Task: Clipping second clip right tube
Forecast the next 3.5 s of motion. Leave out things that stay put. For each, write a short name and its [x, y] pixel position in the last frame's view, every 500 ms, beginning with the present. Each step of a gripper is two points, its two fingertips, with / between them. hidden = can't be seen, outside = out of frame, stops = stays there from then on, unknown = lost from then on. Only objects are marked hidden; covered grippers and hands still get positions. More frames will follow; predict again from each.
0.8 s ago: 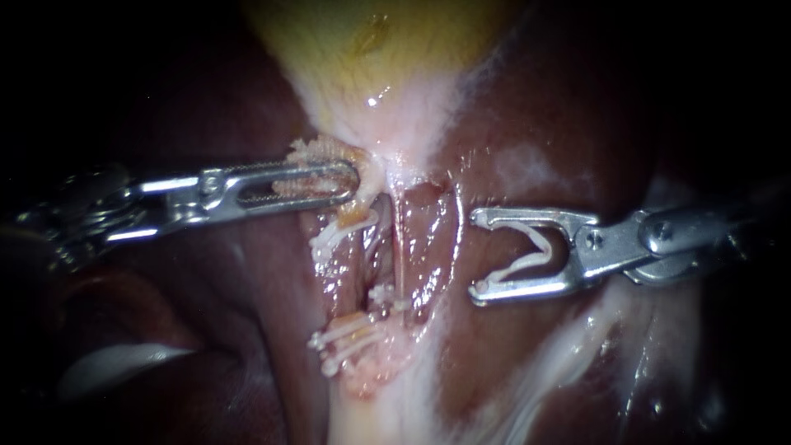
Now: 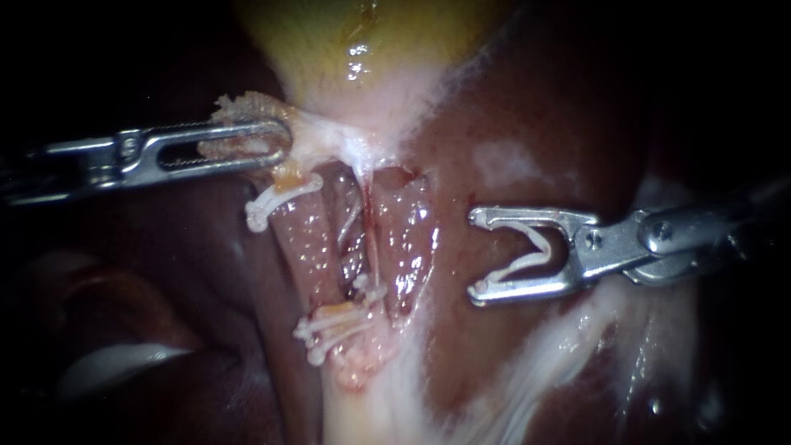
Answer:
white polymer clip: [517, 253] [468, 262] [419, 270] [395, 279] [378, 288] [365, 295] stops
right gripper: [471, 216]/[471, 297] [430, 231]/[424, 301] [389, 246]/[378, 306] [364, 258]/[357, 315] [344, 270]/[343, 325] [328, 279]/[332, 333] [323, 282]/[328, 329] [325, 289]/[327, 320]

